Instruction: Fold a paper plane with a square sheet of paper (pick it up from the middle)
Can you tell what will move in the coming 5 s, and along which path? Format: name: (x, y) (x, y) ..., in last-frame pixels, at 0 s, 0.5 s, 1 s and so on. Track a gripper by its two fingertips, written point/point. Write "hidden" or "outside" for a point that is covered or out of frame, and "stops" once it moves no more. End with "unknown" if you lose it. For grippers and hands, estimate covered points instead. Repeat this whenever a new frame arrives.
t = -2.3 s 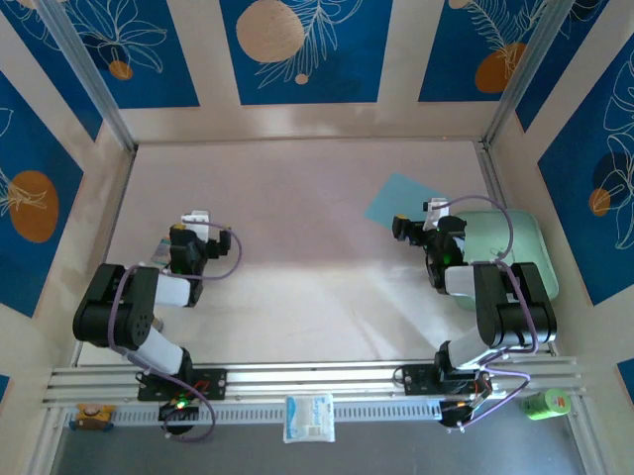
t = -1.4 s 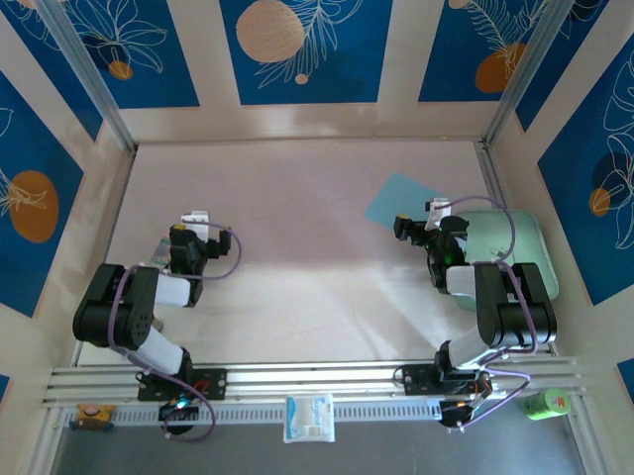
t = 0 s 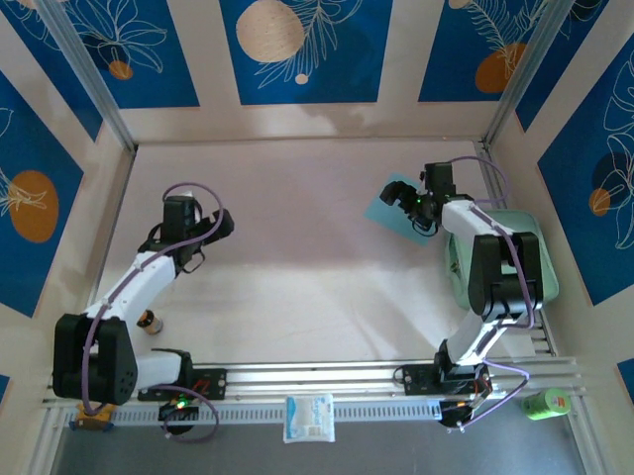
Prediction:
light blue square paper: (409, 209) (396, 216) (384, 224) (361, 240) (336, 257) (332, 259) (315, 270) (307, 275) stops
robot's left gripper: (193, 233)/(224, 220) (225, 235)/(252, 224) (242, 241)/(268, 231) (236, 249)/(262, 242) (240, 255)/(264, 250) (233, 253)/(258, 243) (224, 251)/(251, 242) (235, 254)/(262, 247) (274, 261)/(302, 261) (291, 270)/(317, 271) (287, 274)/(314, 277)
robot's right gripper: (387, 198)/(412, 216) (384, 202)/(408, 220) (371, 210)/(395, 228) (326, 252)/(353, 264) (326, 245)/(354, 258) (326, 248)/(353, 261) (303, 262)/(331, 273) (313, 242)/(343, 253) (369, 227)/(393, 246) (362, 242)/(386, 259) (361, 250)/(385, 266)

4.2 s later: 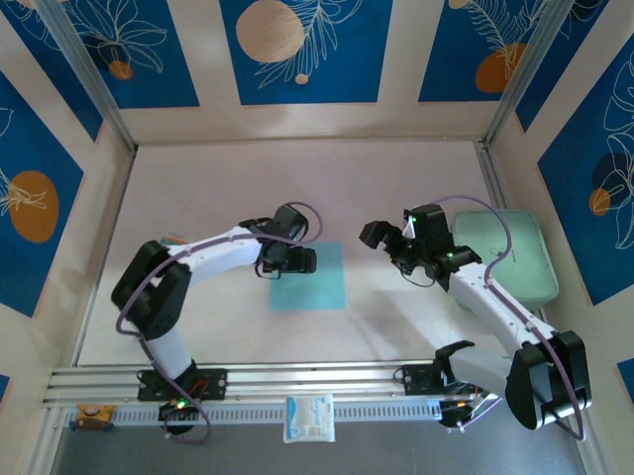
robot's left gripper: (282, 267)/(309, 267) (289, 274)/(315, 275) (288, 273)/(314, 277) (286, 270)/(319, 274) (287, 271)/(318, 272) (289, 272)/(320, 273) (291, 274)/(323, 274) (290, 275)/(321, 275) (290, 275)/(321, 275) (291, 275)/(321, 275) (298, 274)/(317, 275)
robot's right gripper: (364, 236)/(388, 254) (361, 244)/(385, 261) (360, 251)/(385, 267) (355, 254)/(379, 270) stops

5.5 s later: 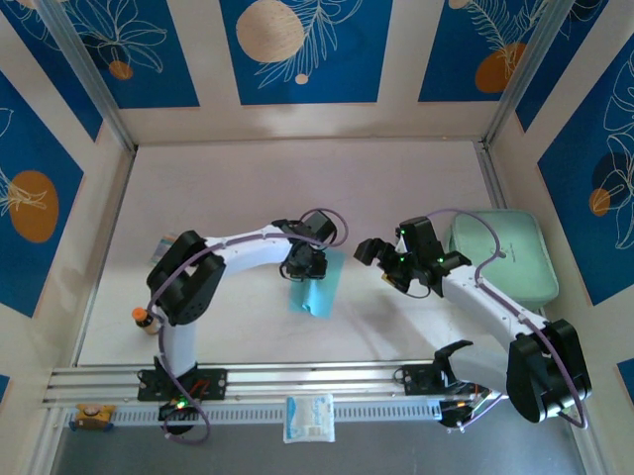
light blue square paper: (316, 280) (330, 269) (341, 261) (332, 275) (325, 277) (321, 279) (317, 279) stops
robot's left gripper: (309, 275)/(318, 275) (321, 266)/(330, 263) (333, 260)/(340, 255) (320, 274)/(329, 268) (305, 277)/(324, 270) (297, 276)/(313, 272) stops
robot's right gripper: (359, 257)/(384, 275) (366, 249)/(391, 269) (367, 245)/(390, 265) (350, 250)/(369, 263) (349, 255)/(369, 270) (346, 264)/(364, 278) stops

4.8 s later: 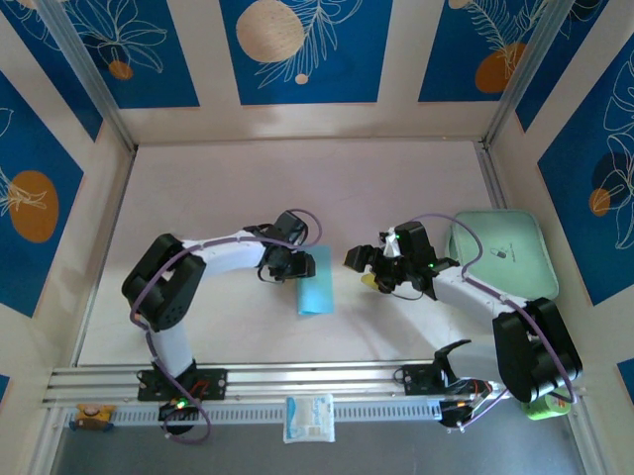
robot's left gripper: (292, 275)/(308, 273) (292, 275)/(309, 274) (291, 275)/(308, 274) (291, 275)/(310, 274) (291, 276)/(310, 274) (291, 276)/(310, 274) (291, 276)/(310, 274) (291, 276)/(310, 274) (291, 276)/(310, 274) (285, 268)/(305, 266) (305, 262)/(306, 261)
robot's right gripper: (345, 263)/(363, 278) (345, 264)/(363, 278) (345, 264)/(363, 278) (345, 264)/(363, 278) (344, 265)/(362, 279) (340, 271)/(350, 278) (326, 274)/(326, 274) (321, 276)/(321, 276) (322, 280)/(322, 280) stops

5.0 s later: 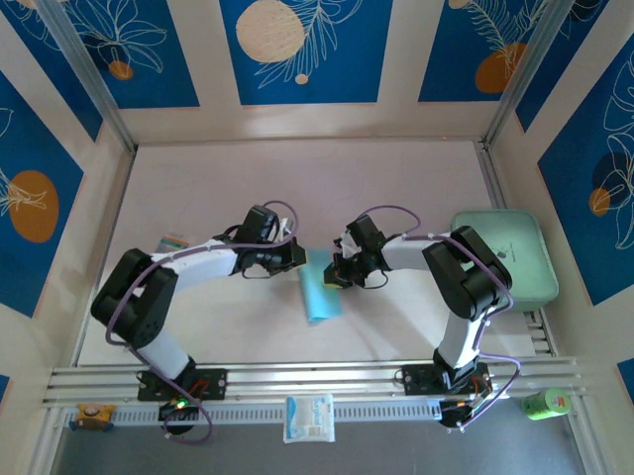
robot's left gripper: (306, 262)/(306, 261) (313, 269)/(313, 269) (307, 279)/(308, 279) (305, 278)/(306, 277) (304, 271)/(304, 271) (304, 265)/(304, 265) (300, 263)/(301, 262) (298, 256)/(298, 255) (296, 251)/(297, 251) (294, 246)/(294, 246) (291, 243)/(292, 242)

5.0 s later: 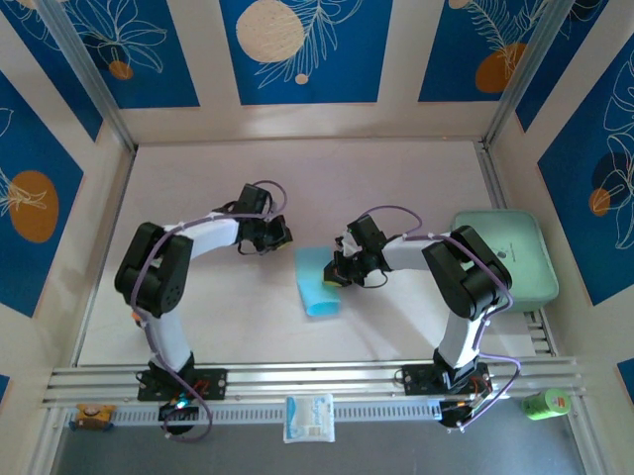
robot's left gripper: (291, 243)/(291, 242) (307, 273)/(307, 273) (304, 279)/(304, 279) (302, 276)/(303, 276) (305, 289)/(305, 288) (300, 290)/(301, 290) (309, 288)/(310, 288) (303, 298)/(303, 298) (306, 290)/(306, 290) (308, 302)/(308, 302) (302, 307)/(303, 306)

